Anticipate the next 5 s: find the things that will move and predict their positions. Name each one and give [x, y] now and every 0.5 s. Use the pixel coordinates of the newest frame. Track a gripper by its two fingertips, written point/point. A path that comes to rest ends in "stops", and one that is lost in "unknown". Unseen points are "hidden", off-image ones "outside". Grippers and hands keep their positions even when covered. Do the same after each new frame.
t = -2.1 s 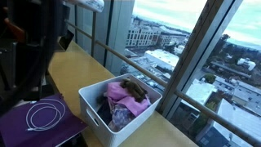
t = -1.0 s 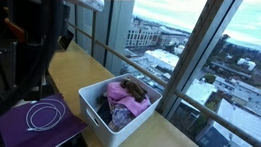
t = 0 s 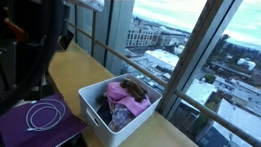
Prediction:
brown plush toy: [134, 89] [134, 89] [134, 89] [134, 89] [134, 89] [134, 89] [134, 89] [133, 90] [134, 91] [134, 90] [128, 78]
gripper: [32, 100]/[41, 76] [32, 100]/[41, 76] [32, 100]/[41, 76] [32, 100]/[41, 76] [89, 64]/[82, 52] [132, 54]/[120, 47] [147, 72]/[136, 65] [149, 91]/[139, 82] [145, 109]/[137, 99] [142, 105]/[139, 100] [138, 87]/[137, 85]

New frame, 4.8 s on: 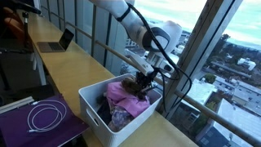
brown plush toy: [133, 87] [121, 64] [108, 41] [97, 55] [87, 75] [84, 80] stops
pink cloth: [127, 99] [128, 98] [128, 98] [128, 98] [128, 98] [128, 98] [128, 98] [127, 100] [124, 102] [126, 98] [127, 71]
purple floral garment: [125, 113] [125, 113] [125, 113] [125, 113] [125, 113] [125, 113] [125, 113] [124, 114] [124, 115] [127, 111] [133, 88]
gripper: [139, 94]/[137, 92] [139, 70]/[137, 68] [120, 39]/[118, 38] [103, 54]/[102, 53] [104, 57]/[99, 53] [137, 68]/[126, 62] [141, 86]/[131, 80] [141, 105]/[132, 97] [134, 112]/[128, 105] [134, 103]/[132, 101] [141, 69]/[140, 68]

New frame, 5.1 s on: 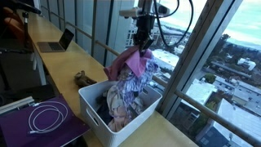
pink cloth: [128, 62] [103, 31] [86, 29] [68, 29] [73, 33] [86, 46] [89, 57] [88, 66] [88, 75] stops
purple floral garment: [135, 80] [115, 45] [98, 41] [81, 39] [85, 42] [97, 53] [101, 63] [102, 70] [102, 77] stops
gripper: [140, 57]/[139, 56] [116, 21]/[115, 21] [82, 18]/[81, 18] [73, 24]/[71, 24] [82, 24]/[80, 24] [104, 39]/[103, 39] [99, 47]/[98, 47] [105, 40]/[98, 38] [134, 42]/[124, 40] [145, 65]/[133, 61] [140, 82]/[127, 76]

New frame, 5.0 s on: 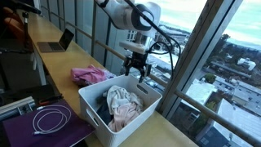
pale peach garment: [124, 116] [124, 116] [124, 116] [125, 118] [126, 120] [126, 114] [136, 91] [135, 56] [119, 32] [100, 24] [98, 36]
cream garment: [122, 99] [122, 100] [122, 103] [121, 108] [122, 111] [123, 101] [131, 78] [126, 44] [109, 23] [91, 17] [89, 28]
dark navy garment: [109, 113] [109, 113] [109, 113] [110, 116] [111, 117] [112, 114] [119, 96] [120, 65] [107, 40] [88, 30] [85, 41]
gripper: [140, 82]/[127, 76] [129, 96]/[117, 89] [121, 105]/[109, 97] [119, 117]/[109, 108] [119, 119]/[111, 112] [120, 107]/[117, 103] [128, 77]/[128, 76] [126, 38]/[125, 38] [105, 10]/[104, 10] [86, 3]/[86, 3] [90, 24]/[89, 24]

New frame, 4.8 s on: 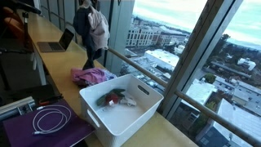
pale peach garment: [99, 29] [96, 47] [93, 62] [91, 63] [85, 65] [83, 66] stops
cream garment: [90, 20] [88, 40] [85, 56] [83, 59] [79, 64] [77, 67] stops
dark navy garment: [87, 35] [83, 51] [78, 66] [77, 69] [76, 75] [76, 78] stops
gripper: [89, 15]/[88, 15] [88, 37]/[88, 37] [82, 52]/[82, 52] [85, 51]/[80, 48] [106, 39]/[96, 34] [130, 55]/[120, 49] [133, 77]/[124, 69] [134, 89]/[125, 80] [134, 96]/[127, 86] [131, 98]/[124, 89] [131, 101]/[123, 93]

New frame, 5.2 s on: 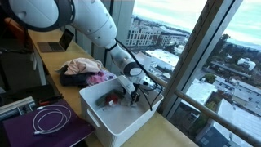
small white sock: [128, 102] [129, 102] [132, 96] [121, 73] [110, 50] [99, 46] [86, 54] [80, 58] stops
gripper: [131, 104]/[124, 95] [132, 107]/[128, 102] [134, 98]/[134, 97] [145, 73]/[144, 72] [123, 47]/[122, 47] [89, 48]/[88, 47] [74, 60]/[73, 60] [87, 59]/[82, 56] [96, 41]/[85, 35] [106, 38]/[93, 33] [120, 41]/[107, 35]

